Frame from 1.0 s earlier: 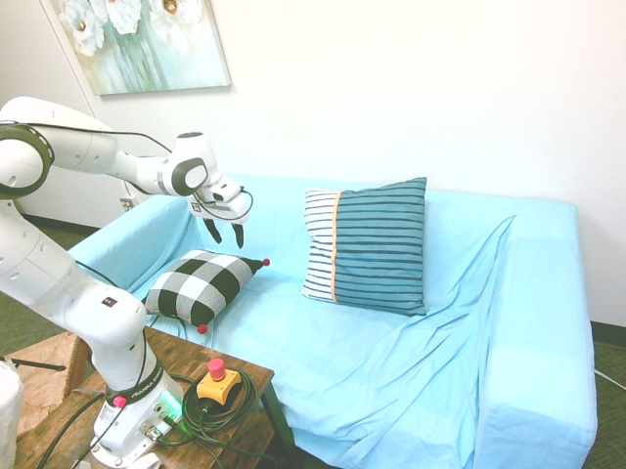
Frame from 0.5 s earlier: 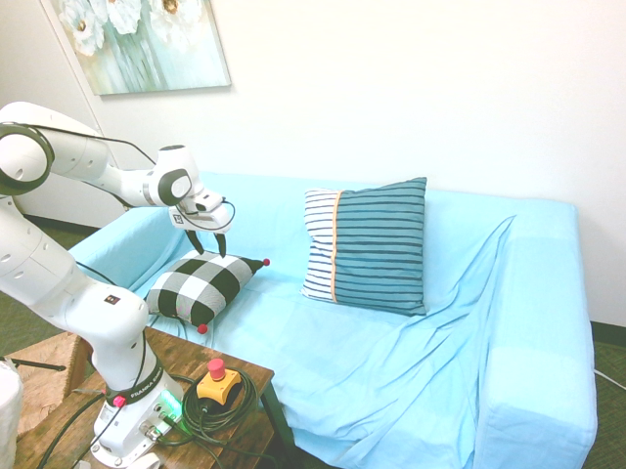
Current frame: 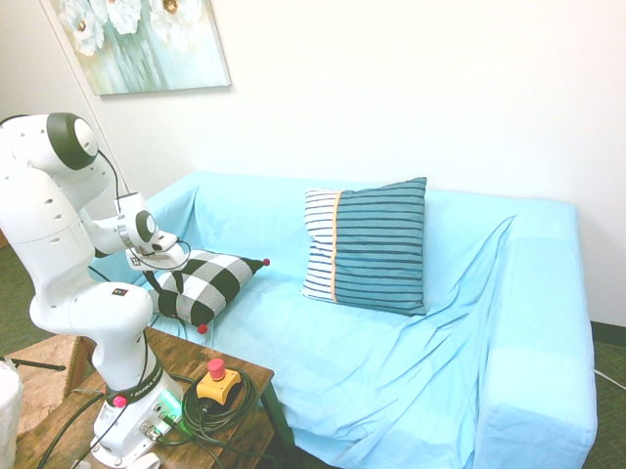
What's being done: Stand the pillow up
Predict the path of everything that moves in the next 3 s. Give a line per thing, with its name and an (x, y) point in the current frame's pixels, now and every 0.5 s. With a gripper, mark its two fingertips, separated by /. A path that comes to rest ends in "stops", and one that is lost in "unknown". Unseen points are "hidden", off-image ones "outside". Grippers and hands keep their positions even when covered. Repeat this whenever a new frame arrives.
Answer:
black and white checkered pillow: (200, 285) (200, 286) (200, 284) (208, 277) (221, 247) (239, 235) (246, 232)
gripper: (183, 287)/(164, 286) (180, 313)/(162, 312) (175, 327)/(158, 325) (190, 303)/(174, 300) (207, 229)/(191, 226) (229, 205)/(214, 203) (230, 196)/(214, 195)

